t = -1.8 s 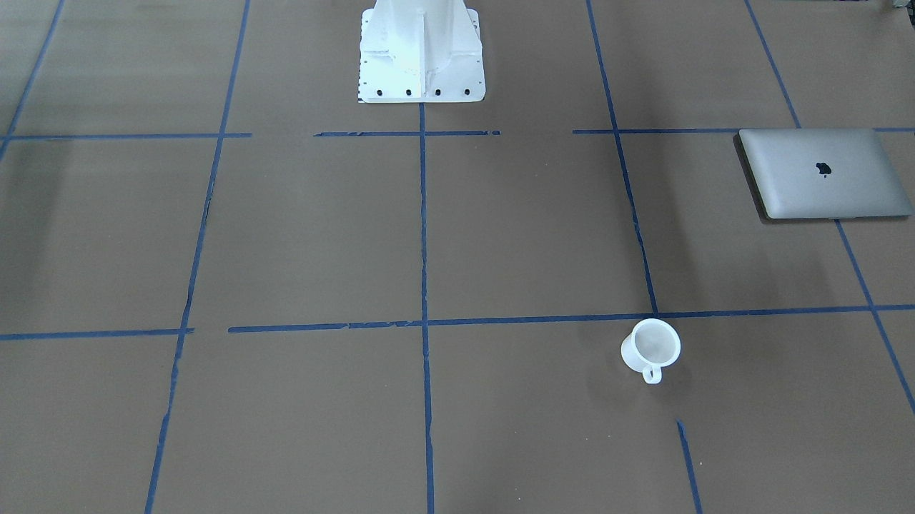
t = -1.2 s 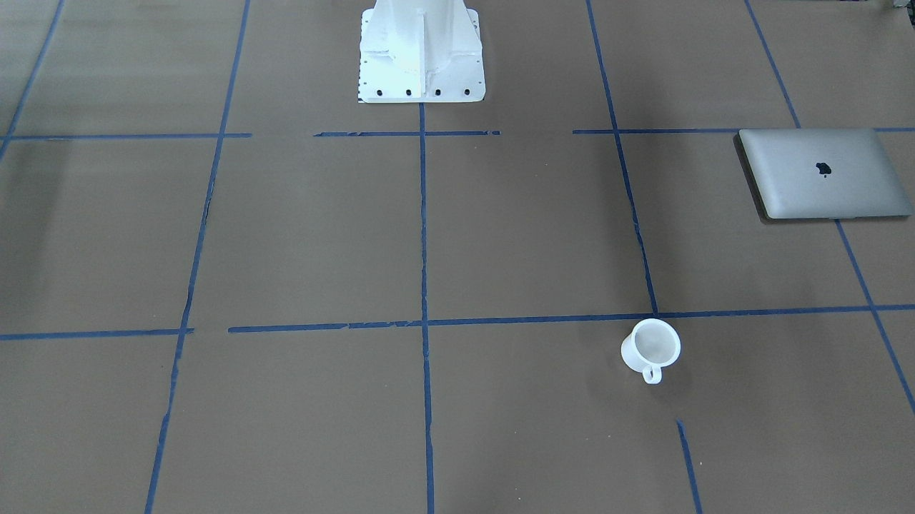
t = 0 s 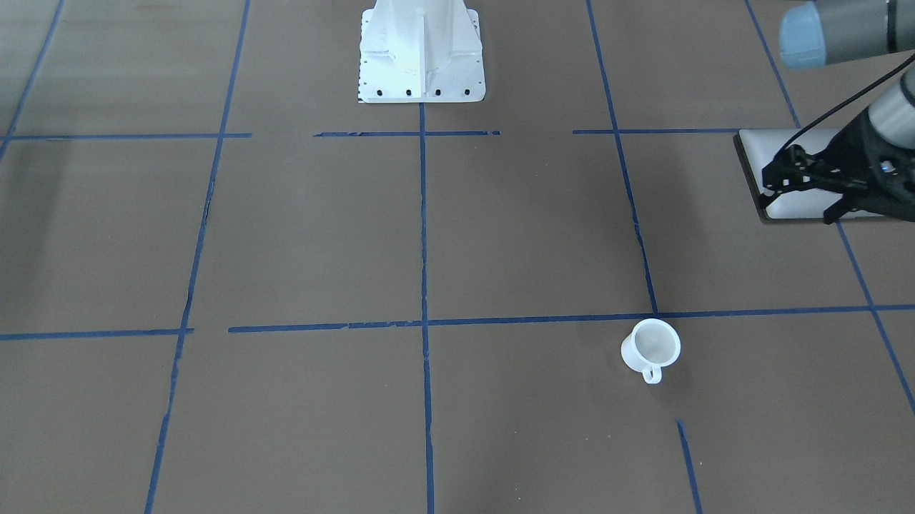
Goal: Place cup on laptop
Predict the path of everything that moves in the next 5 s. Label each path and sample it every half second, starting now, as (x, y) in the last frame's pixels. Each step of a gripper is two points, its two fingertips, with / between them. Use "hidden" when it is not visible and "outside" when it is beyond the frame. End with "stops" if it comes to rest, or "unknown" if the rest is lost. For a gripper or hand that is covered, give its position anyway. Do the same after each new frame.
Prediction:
white cup with handle: (650, 348) (650, 348) (650, 348) (650, 348) (650, 348) (649, 347) (648, 346) (667, 329) (714, 286) (762, 243) (809, 167)
robot's left gripper: (827, 221)/(766, 206) (752, 267)/(693, 256) (722, 322)/(663, 314) (706, 379)/(648, 375) (677, 377)/(623, 374) (673, 374)/(620, 371) (668, 378)/(627, 376) (659, 382)/(649, 382) (713, 359)/(702, 359) (777, 281)/(767, 281) (823, 193)/(814, 194)

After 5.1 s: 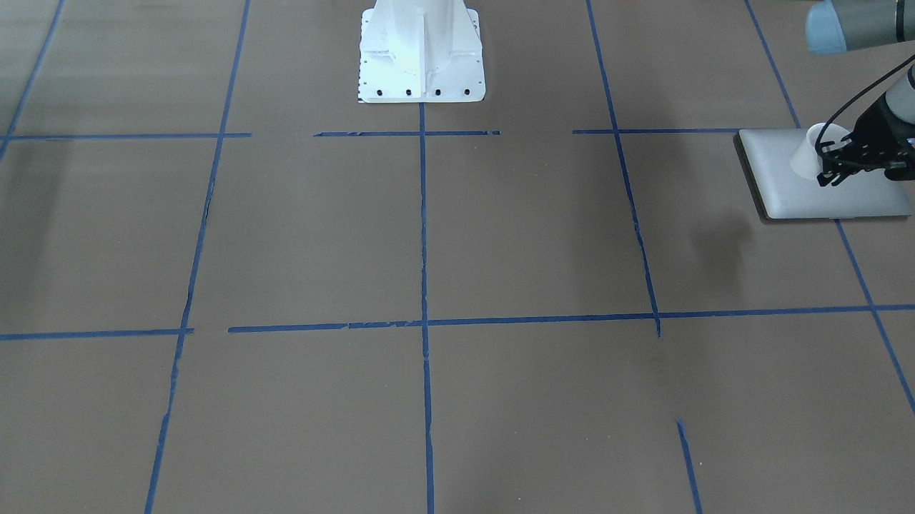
white cup with handle: (818, 153) (826, 154) (835, 156) (843, 157) stops
robot's left gripper: (830, 184)/(821, 184) (856, 179)/(848, 180) (864, 184)/(856, 184) (856, 183)/(849, 183) (855, 183)/(848, 183) (855, 184)/(847, 184) (862, 181)/(831, 181) (866, 182)/(825, 181) (888, 203)/(843, 199) outside outside

